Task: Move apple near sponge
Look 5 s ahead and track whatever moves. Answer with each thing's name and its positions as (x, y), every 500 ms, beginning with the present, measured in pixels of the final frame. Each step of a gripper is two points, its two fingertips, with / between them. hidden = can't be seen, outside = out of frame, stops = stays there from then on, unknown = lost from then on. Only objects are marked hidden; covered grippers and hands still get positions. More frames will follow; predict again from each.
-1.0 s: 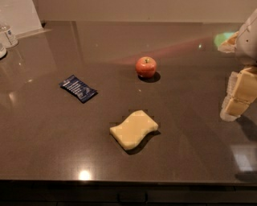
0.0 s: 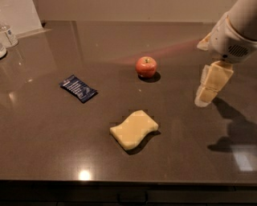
red apple: (146, 67) (146, 67) (146, 67) (146, 67) (146, 67) (146, 67) (146, 67) (148, 66) (152, 65) (158, 70) (161, 79)
robot gripper: (201, 104)/(198, 47) (187, 95)/(189, 45) (172, 89)/(177, 46) (160, 84)/(166, 47) (154, 82)/(161, 48) (148, 81)/(155, 50) (144, 79)/(149, 55) (146, 75)/(149, 58) (151, 74)/(153, 57) (158, 80)/(158, 60) (162, 91)/(161, 69)

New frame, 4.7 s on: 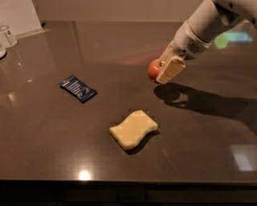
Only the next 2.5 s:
red apple: (160, 71) (162, 84) (165, 95) (166, 103) (165, 107) (163, 109)
robot gripper: (160, 82)/(160, 61) (164, 95)/(162, 73) (167, 107)/(164, 83) (169, 116)/(164, 91) (167, 120)/(162, 95) (166, 122)/(161, 96)

